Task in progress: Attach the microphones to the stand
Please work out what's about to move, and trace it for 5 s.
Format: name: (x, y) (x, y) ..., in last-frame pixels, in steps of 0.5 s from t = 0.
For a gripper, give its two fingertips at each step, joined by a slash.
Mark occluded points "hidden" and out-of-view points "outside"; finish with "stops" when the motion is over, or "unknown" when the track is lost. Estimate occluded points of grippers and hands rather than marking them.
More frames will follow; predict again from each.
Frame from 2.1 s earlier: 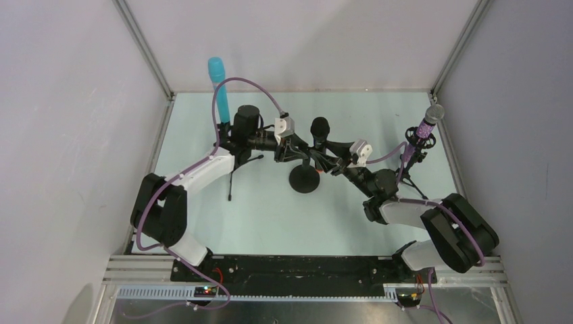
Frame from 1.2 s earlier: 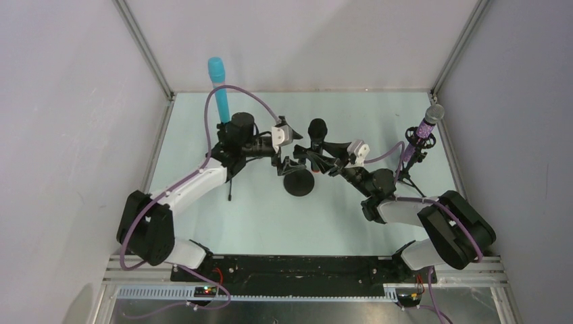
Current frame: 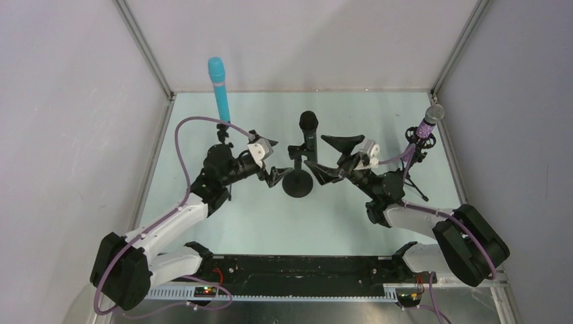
black microphone with orange end: (310, 138) (310, 138) (310, 138) (310, 138) (312, 140) (313, 141) (312, 139) (312, 135) (320, 138) (326, 136) (328, 134)
black round-base microphone stand: (298, 174) (298, 174) (298, 174) (298, 174) (299, 173) (299, 172) (301, 172) (304, 172) (311, 176) (316, 175) (315, 175)
robot's left gripper: (279, 144)/(293, 168) (277, 151)/(293, 169) (285, 155)/(298, 173) (296, 151)/(305, 168) (300, 150)/(305, 161) (304, 156)/(305, 159) (304, 155)/(305, 158) (304, 151)/(305, 154) (313, 158)/(313, 161) (319, 155)/(320, 158) (319, 153)/(320, 156)
robot's right gripper: (305, 159)/(321, 135) (316, 164)/(333, 141) (325, 179)/(343, 158) (329, 181)/(346, 161) (328, 182)/(345, 163) (326, 184)/(342, 165) (324, 187)/(340, 168) (319, 193)/(333, 172) (313, 192)/(327, 171) (309, 190)/(321, 171) (309, 188)/(320, 172)

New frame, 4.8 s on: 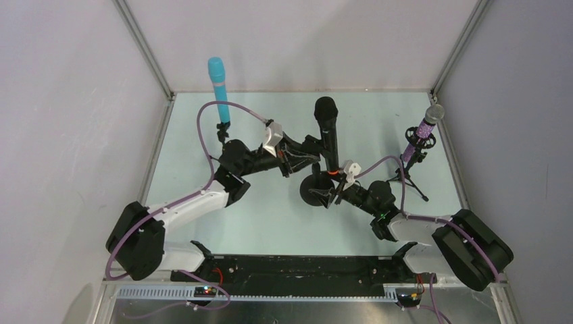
black microphone with orange end: (329, 134) (327, 133) (327, 132) (326, 132) (326, 131) (325, 124) (325, 121) (325, 118) (324, 113) (323, 109) (319, 109)
black round-base microphone stand: (316, 175) (313, 175) (312, 175) (311, 174) (311, 171) (313, 169) (313, 167) (310, 164) (306, 160) (302, 156) (303, 155)
robot's left gripper: (320, 154)/(321, 157) (316, 153)/(317, 156) (316, 150)/(317, 154) (315, 151)/(316, 155) (315, 148)/(316, 152) (315, 144)/(316, 147) (314, 142)/(315, 146) (313, 138)/(314, 141) (310, 135)/(311, 137) (308, 128)/(310, 131) (306, 127)/(308, 131)
robot's right gripper: (309, 188)/(320, 172) (308, 188)/(319, 173) (306, 190)/(318, 175) (306, 189)/(318, 174) (305, 186)/(319, 170) (306, 189)/(322, 168) (313, 191)/(327, 168) (318, 191)/(332, 168) (322, 189)/(337, 167) stops

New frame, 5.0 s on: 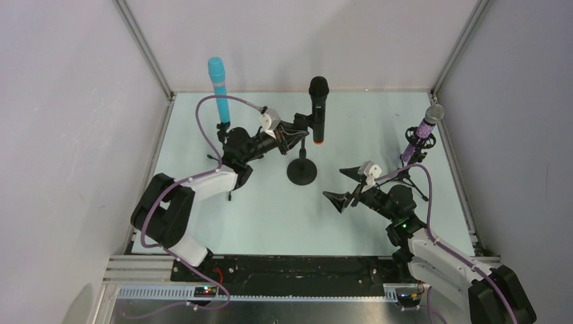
robot's left gripper: (306, 127)/(308, 130) (298, 121)/(310, 139) (291, 121)/(306, 141) (280, 140)/(294, 157) (260, 157)/(279, 165) (219, 154)/(245, 155) (205, 163)/(232, 161) (198, 166)/(225, 163) (193, 168)/(218, 163) (191, 166)/(218, 163) (187, 161)/(213, 158)
robot's right gripper: (324, 190)/(339, 170) (323, 191)/(339, 170) (323, 191)/(338, 170) (323, 187)/(340, 169) (324, 181)/(342, 166) (328, 181)/(347, 167) (339, 184)/(361, 174) (346, 181)/(369, 172) (359, 169)/(382, 162) (361, 170)/(384, 162) (369, 165)/(392, 161)

